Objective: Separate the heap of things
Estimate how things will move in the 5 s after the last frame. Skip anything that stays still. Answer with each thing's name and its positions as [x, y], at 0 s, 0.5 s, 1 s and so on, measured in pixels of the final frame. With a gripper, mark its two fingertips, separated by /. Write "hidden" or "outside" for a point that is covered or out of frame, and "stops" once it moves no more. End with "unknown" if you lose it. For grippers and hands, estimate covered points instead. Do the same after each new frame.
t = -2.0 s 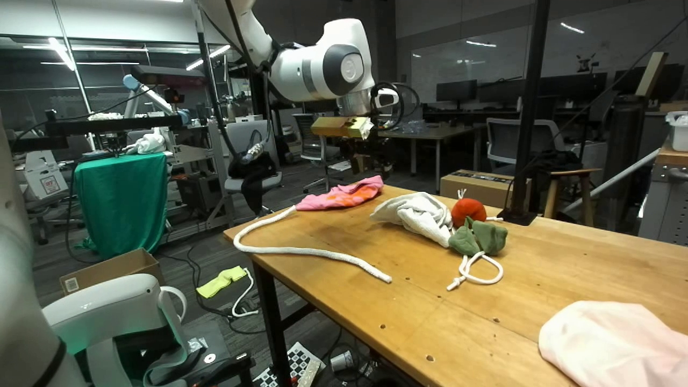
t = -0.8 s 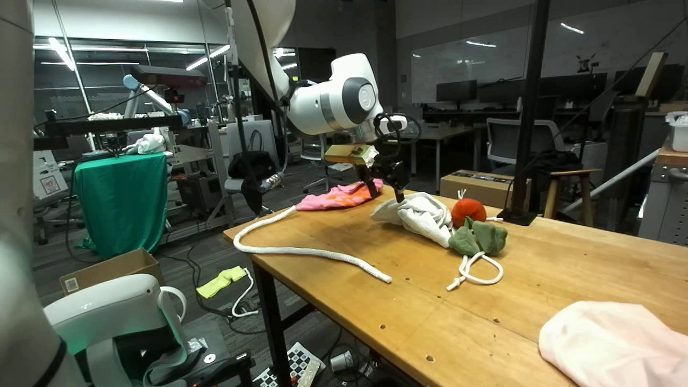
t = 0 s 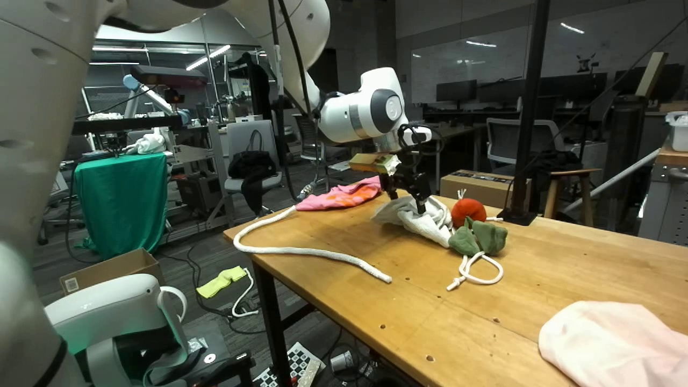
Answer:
white towel: [417, 218] [417, 221] [418, 219] [420, 204] [416, 170] [374, 154] [334, 173] [325, 193] [330, 203] [335, 214] [337, 217]
gripper: [422, 211]/[397, 205] [422, 224]/[399, 217] [416, 224]/[407, 221] [415, 201]/[411, 200] [416, 151]/[412, 151] [374, 134]/[370, 134] [328, 152]/[324, 151] [324, 182]/[319, 181] [336, 195]/[332, 194] [340, 199]/[337, 197] [342, 201]/[337, 198]

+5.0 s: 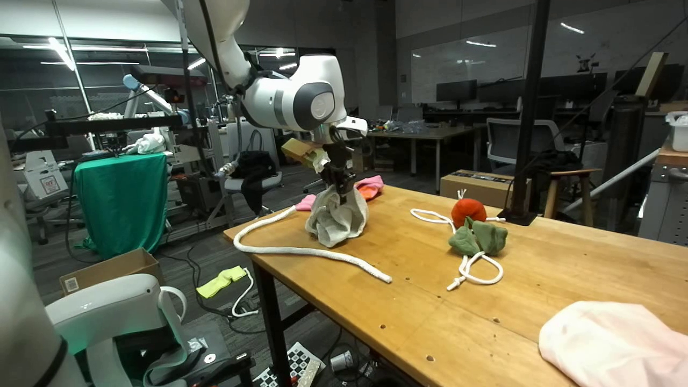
gripper: [342, 201]/[337, 198] [355, 190]/[337, 181] [389, 155]/[364, 150] [413, 152]/[386, 150] [433, 163]/[402, 164] [455, 181]/[422, 183] [460, 196]/[426, 198] [475, 203]/[440, 207] [475, 206]/[441, 209] [474, 211]/[454, 213] [470, 213]/[466, 213]

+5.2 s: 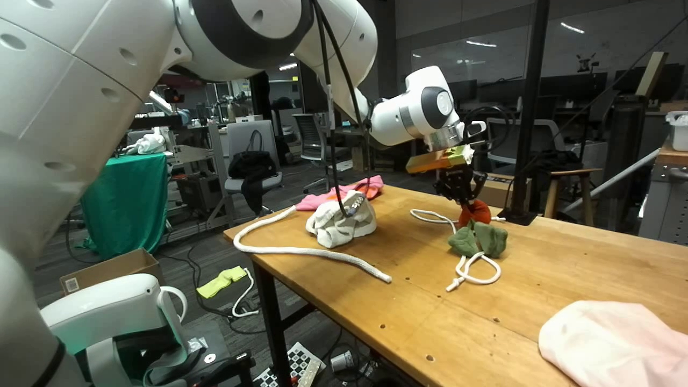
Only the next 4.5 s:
red plush radish with green leaves: [477, 230] [484, 219] [520, 201] [552, 191] [582, 196] [607, 214] [627, 246] stops
gripper: [472, 212]/[469, 212] [488, 198]/[485, 198] [525, 174]/[521, 175] [556, 167]/[552, 169] [589, 172]/[585, 173] [619, 172]/[601, 177] [622, 163]/[585, 175] [571, 149]/[536, 161] [504, 131]/[469, 143] [439, 107]/[405, 115]

